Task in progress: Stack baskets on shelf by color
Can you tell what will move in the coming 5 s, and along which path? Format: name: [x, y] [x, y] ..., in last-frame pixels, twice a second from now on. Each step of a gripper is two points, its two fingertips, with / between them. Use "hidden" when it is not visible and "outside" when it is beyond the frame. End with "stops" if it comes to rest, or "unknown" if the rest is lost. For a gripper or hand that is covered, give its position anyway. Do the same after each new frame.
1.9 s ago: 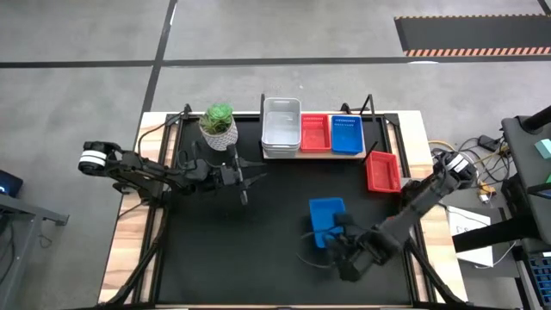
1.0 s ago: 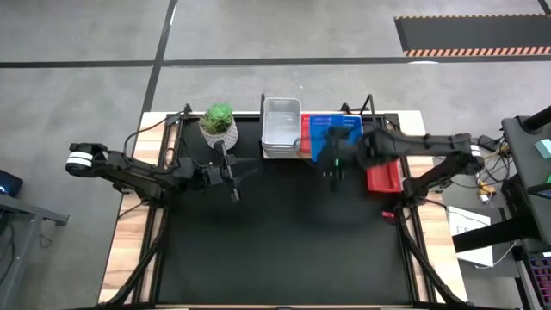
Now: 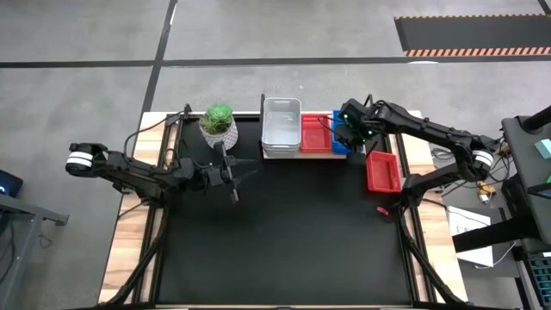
blue plastic basket: [348, 132] [348, 133] [348, 133] [348, 133] [348, 133] [348, 133] [348, 133] [348, 133] [339, 138] [333, 141] [333, 141]
red plastic basket: [383, 171] [383, 171] [383, 171] [383, 171] [383, 171] [383, 171] [383, 171] [382, 172] [381, 174] [378, 179] [367, 192]
wooden shelf with black frame: [315, 137] [315, 137] [315, 137] [315, 137] [315, 137] [315, 137] [315, 137] [315, 137] [307, 139] [301, 140] [301, 140]
stack of white baskets: [281, 127] [281, 127] [281, 127] [281, 127] [281, 127] [281, 127] [281, 127] [281, 127] [271, 128] [265, 128] [265, 128]
red plastic basket: [315, 133] [315, 133] [315, 133] [315, 133] [315, 133] [315, 133] [315, 133] [315, 133] [306, 136] [300, 138] [300, 138]
blue plastic basket: [347, 134] [347, 134] [347, 134] [347, 134] [347, 134] [347, 134] [347, 134] [347, 134] [338, 139] [332, 142] [332, 142]
right gripper: [341, 141]/[338, 145] [342, 140]/[339, 146] [339, 140]/[336, 149] [333, 141]/[332, 152] [333, 147]/[333, 157] [339, 158]/[341, 167] [351, 172]/[355, 181] [358, 178]/[358, 187] [364, 180]/[360, 186] [368, 183]/[365, 187] [364, 191]/[361, 194]

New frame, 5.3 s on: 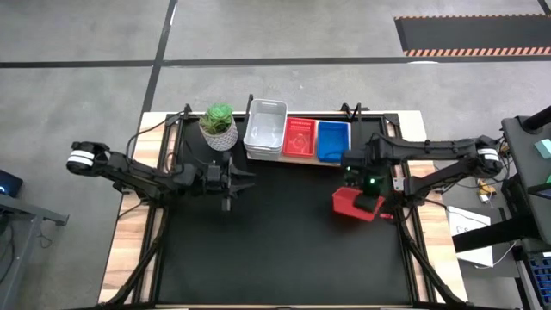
red plastic basket: [357, 203] [301, 199] [296, 206] [295, 207] [295, 207] [294, 208] [294, 208] [291, 210] [288, 214] [284, 218] [284, 220]
left gripper: [257, 175]/[256, 184] [257, 181]/[257, 190] [257, 193]/[254, 203] [256, 216]/[253, 224] [256, 240]/[252, 244] [260, 240]/[258, 242] [264, 230]/[263, 232] [264, 228]/[263, 231] [262, 228]/[261, 232] [260, 229]/[259, 232] [260, 217]/[260, 220]
right gripper: [358, 197]/[356, 201] [319, 201]/[320, 206] [305, 211]/[305, 215] [307, 208]/[308, 214] [309, 205]/[310, 214] [318, 199]/[319, 209] [319, 198]/[321, 208] [314, 201]/[316, 211] [307, 204]/[310, 214] [300, 207]/[304, 218] [305, 219]/[307, 230]

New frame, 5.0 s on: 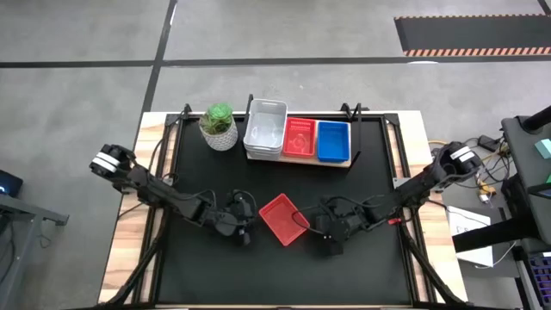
red plastic basket: [284, 220] [284, 220] [288, 216] [294, 201] [313, 140] [309, 126] [305, 132] [301, 138] stops
left gripper: [260, 217]/[260, 220] [259, 213]/[259, 216] [259, 211]/[259, 214] [259, 210]/[259, 214] [259, 210]/[259, 214] [259, 210]/[259, 214] [259, 210]/[259, 213] [259, 209]/[259, 212] [260, 206]/[260, 209] stops
right gripper: [305, 219]/[307, 230] [298, 225]/[301, 232] [296, 227]/[298, 232] [300, 219]/[301, 223] [307, 164]/[307, 168] [302, 144]/[300, 147] [301, 146]/[299, 151] [304, 150]/[303, 155] [328, 157]/[328, 162] [346, 157]/[346, 161] [350, 160]/[350, 164]

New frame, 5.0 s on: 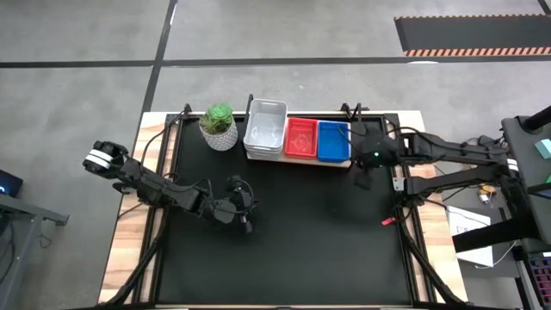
left gripper: [260, 201]/[260, 205] [257, 209]/[257, 212] [252, 211]/[251, 214] [238, 194]/[237, 196] [229, 184]/[229, 186] [227, 183]/[227, 185] [223, 180]/[223, 182] [219, 177]/[219, 179] [217, 176]/[217, 178] [219, 179]/[219, 180] [221, 180]/[221, 182]
right gripper: [350, 160]/[350, 164] [348, 160]/[348, 163] [343, 160]/[343, 163] [332, 164]/[332, 167] [330, 166]/[330, 168] [338, 164]/[338, 166] [345, 162]/[345, 164] [351, 160]/[351, 162] stops

